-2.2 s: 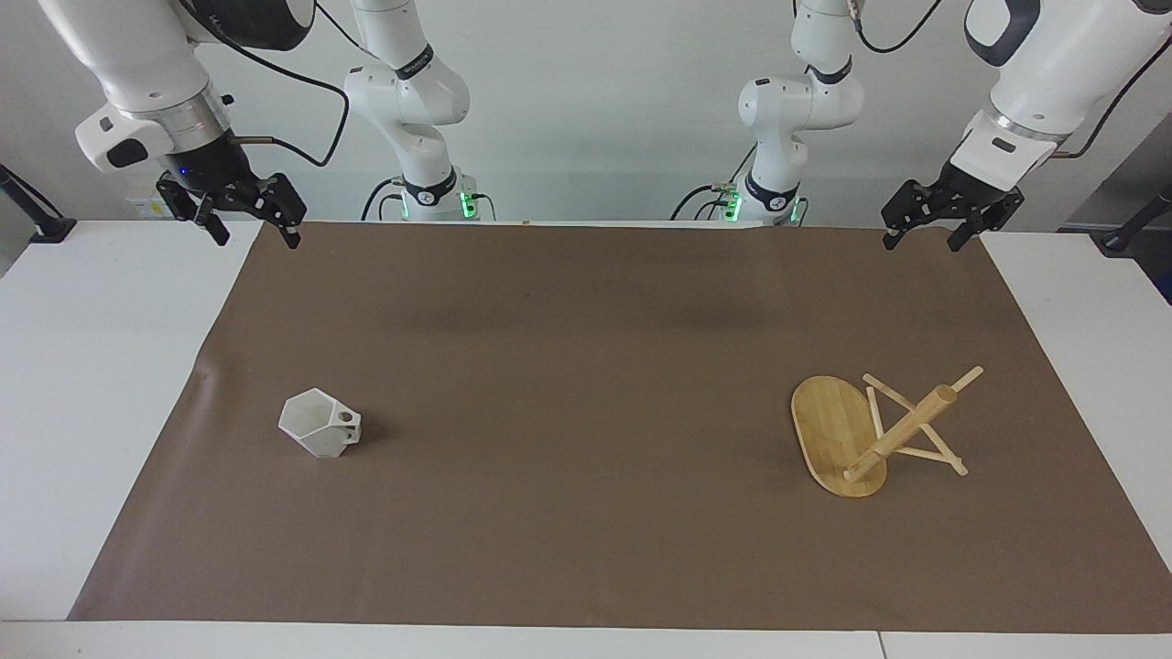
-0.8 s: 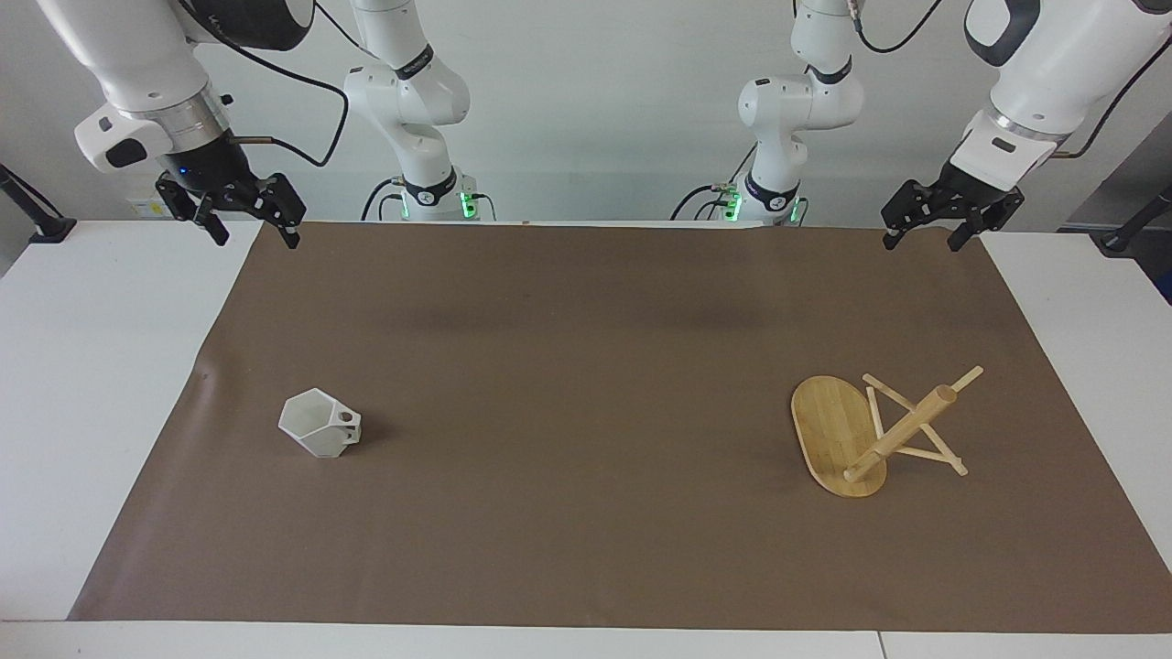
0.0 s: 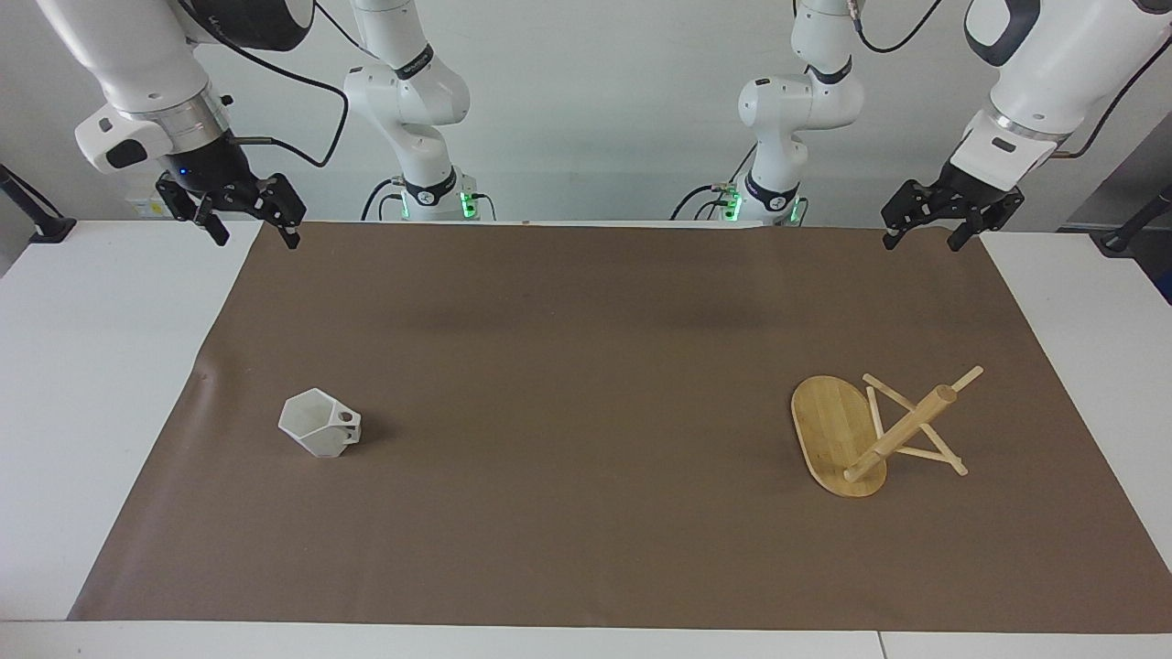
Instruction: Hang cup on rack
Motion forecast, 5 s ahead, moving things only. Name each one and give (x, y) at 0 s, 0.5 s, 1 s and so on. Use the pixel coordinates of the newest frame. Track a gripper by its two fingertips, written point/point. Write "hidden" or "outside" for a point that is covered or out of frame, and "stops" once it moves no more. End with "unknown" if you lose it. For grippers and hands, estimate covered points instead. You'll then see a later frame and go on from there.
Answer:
robot's right gripper: (226, 241)/(292, 244) (228, 242)/(294, 244) (228, 242)/(294, 245) (229, 242)/(294, 245) (228, 242)/(293, 245) (225, 242)/(290, 245) (212, 276)/(278, 281) (219, 323)/(281, 327) (205, 372)/(266, 376) (208, 390)/(268, 394) (216, 407)/(275, 410)

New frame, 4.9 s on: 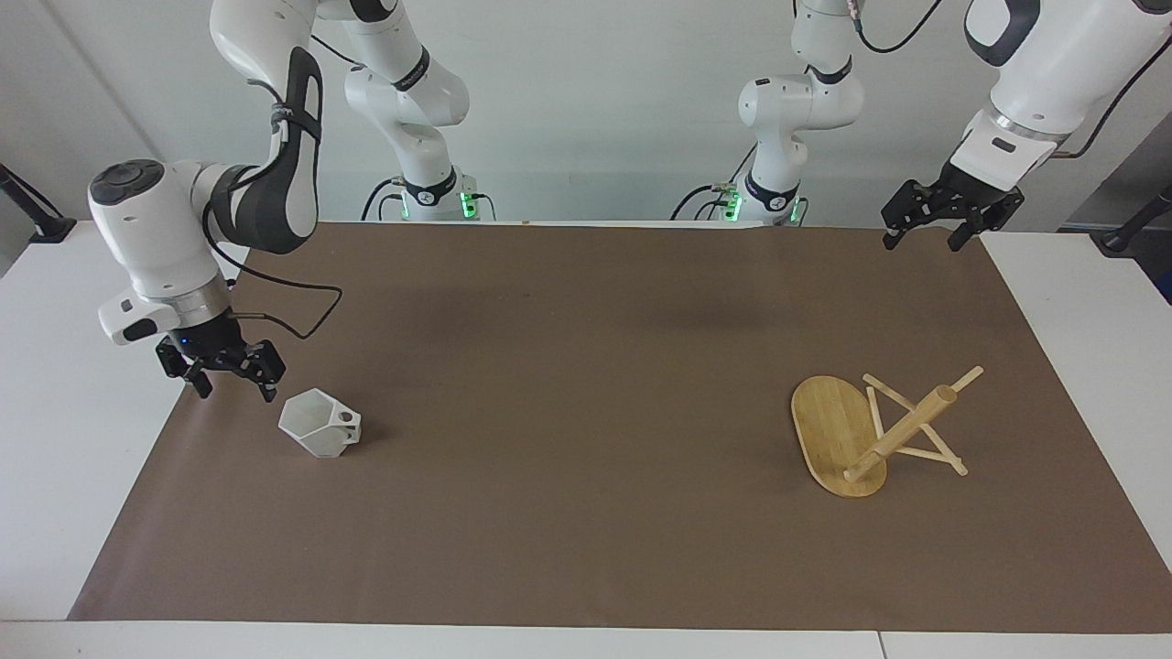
white hexagonal cup: (320, 423) (320, 423) (320, 423) (320, 423) (320, 423) (320, 423) (316, 419) (313, 420) (315, 420) (354, 409) (431, 381)
robot's left gripper: (891, 244)/(952, 244) (891, 244)/(952, 244) (891, 244)/(952, 244) (891, 244)/(952, 244) (891, 244)/(952, 244) (891, 244)/(952, 244) (891, 244)/(952, 244) (891, 244)/(952, 244) (891, 244)/(952, 244) (891, 244)/(952, 244) (882, 226)/(939, 222)
robot's right gripper: (213, 403)/(273, 407) (224, 413)/(282, 416) (241, 416)/(299, 415) (243, 417)/(302, 413) (248, 417)/(303, 413) (258, 419)/(298, 416) (273, 420)/(288, 419) (279, 420)/(282, 419) (286, 417)/(289, 417) (331, 405)/(333, 405) (396, 387)/(398, 387)

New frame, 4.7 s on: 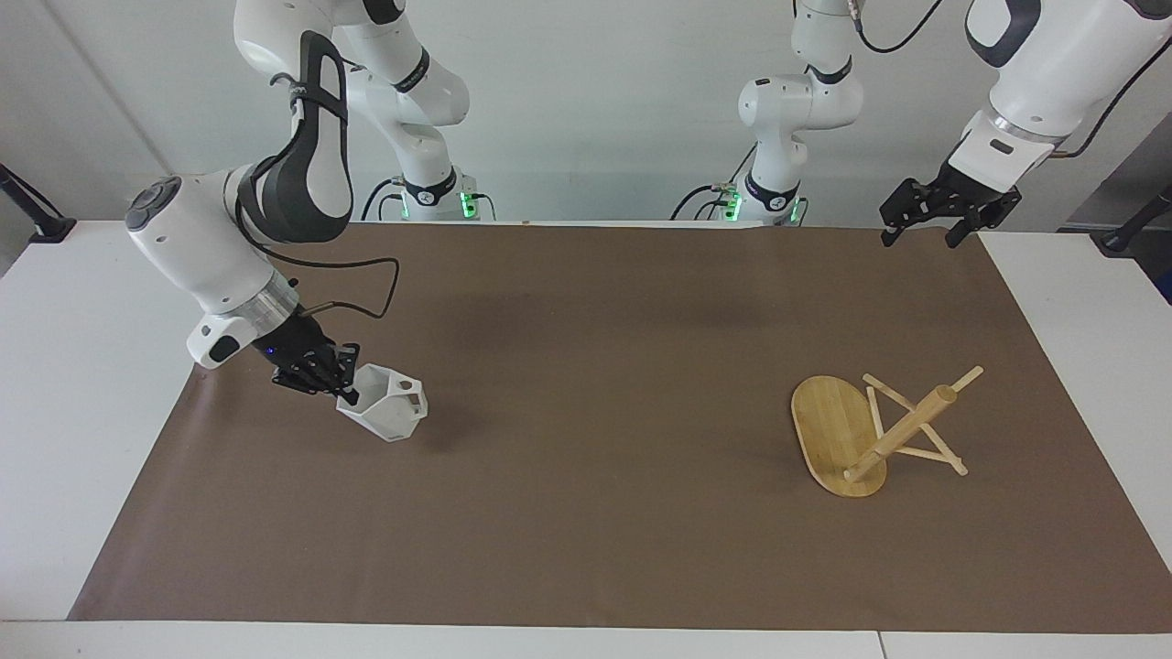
white hexagonal cup: (383, 401) (468, 367) (552, 333) (585, 315) (643, 284) (681, 265) (697, 251) stops
robot's left gripper: (888, 239)/(948, 240) (872, 214)/(921, 198) (811, 201)/(839, 165) (781, 237)/(772, 192) (768, 258)/(740, 213) (759, 266)/(727, 221) (763, 292)/(729, 246) (752, 288)/(721, 244) (734, 284)/(704, 241) (724, 292)/(697, 250) (717, 289)/(697, 258)
robot's right gripper: (358, 400)/(361, 400) (428, 375)/(430, 374) (515, 338)/(517, 337) (583, 304)/(585, 303) (638, 279)/(641, 278) (656, 266)/(658, 265) (669, 256)/(671, 254) stops

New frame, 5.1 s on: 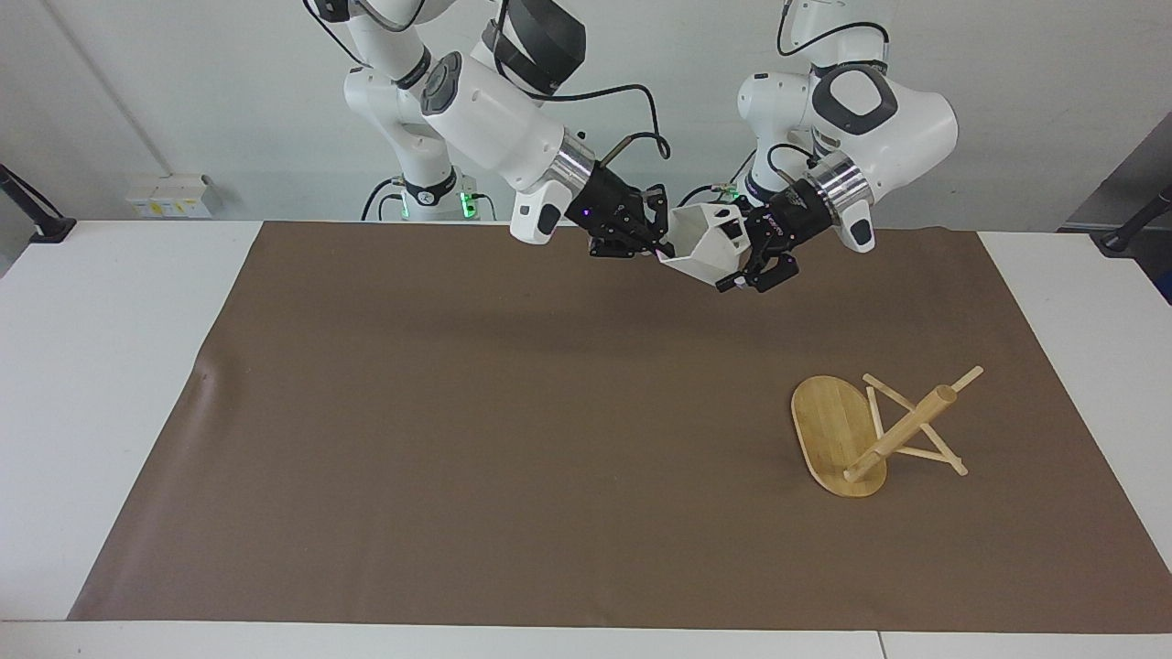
white hexagonal cup: (703, 243) (703, 242) (701, 244) (704, 249) (730, 269) (765, 298) (789, 337) (800, 356) (820, 383) (833, 397) (838, 399)
robot's left gripper: (717, 289)/(697, 258) (715, 286)/(696, 254) (719, 288)/(701, 257) (719, 292)/(702, 261) (752, 305)/(732, 274) (802, 329)/(770, 301) (820, 361)/(783, 337) (835, 376)/(796, 354) (840, 394)/(800, 373) (845, 399)/(805, 379) (851, 400)/(810, 382)
robot's right gripper: (668, 256)/(671, 254) (660, 262)/(678, 249) (637, 271)/(682, 241) (630, 274)/(681, 240) (590, 291)/(645, 259) (522, 319)/(579, 295) (400, 354)/(464, 340) (316, 332)/(379, 321) (239, 313)/(307, 313) (234, 286)/(302, 288) (225, 265)/(292, 268)

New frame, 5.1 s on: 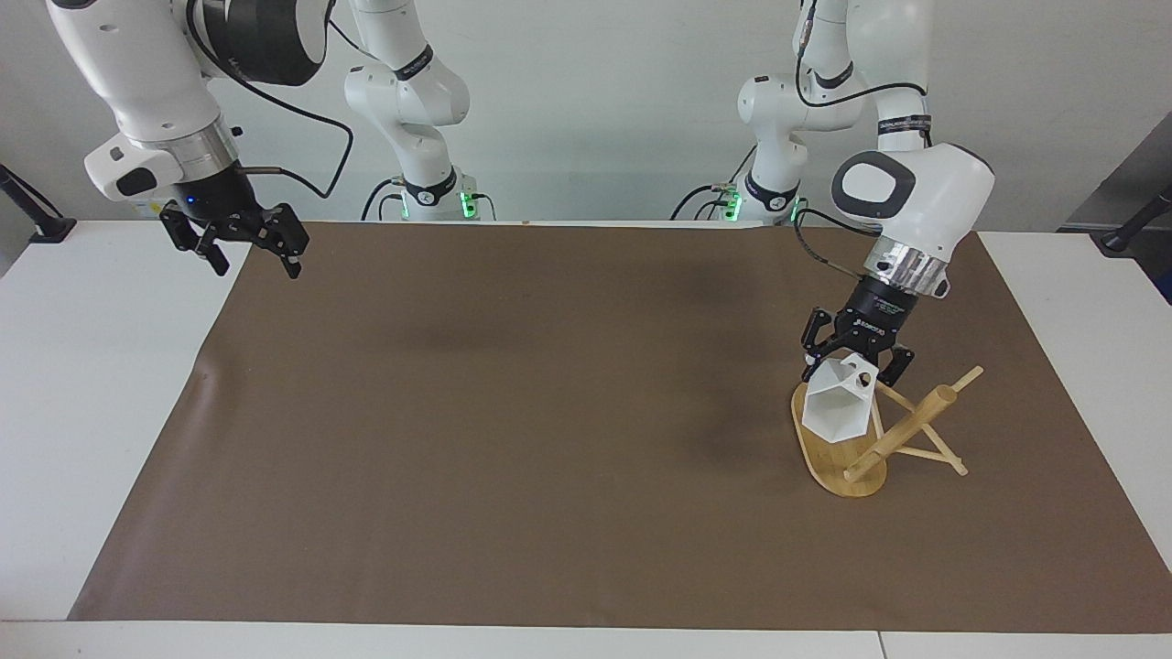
white hexagonal cup: (839, 399) (853, 404) (859, 407) (867, 410) (871, 415) stops
robot's left gripper: (854, 401)/(814, 383) (860, 402)/(820, 386) (861, 406)/(821, 390) (869, 407)/(830, 394) (870, 408)/(830, 396) (879, 406)/(824, 388) (886, 393)/(830, 367) (906, 355)/(848, 324) (941, 331)/(889, 290) (932, 322)/(929, 287) (912, 304)/(948, 282)

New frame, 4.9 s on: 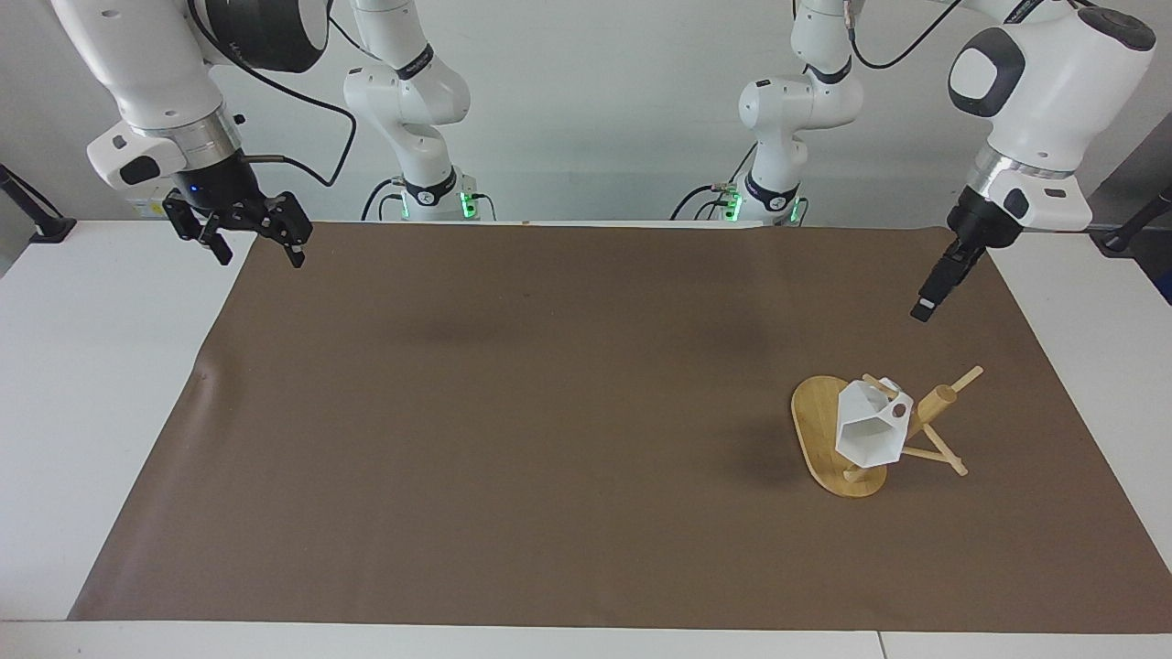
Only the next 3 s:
robot's left gripper: (917, 314)/(943, 288) (901, 264)/(958, 253) (891, 253)/(954, 250) (895, 249)/(959, 245) (901, 232)/(965, 231) (893, 227)/(956, 226) (893, 225)/(956, 225)

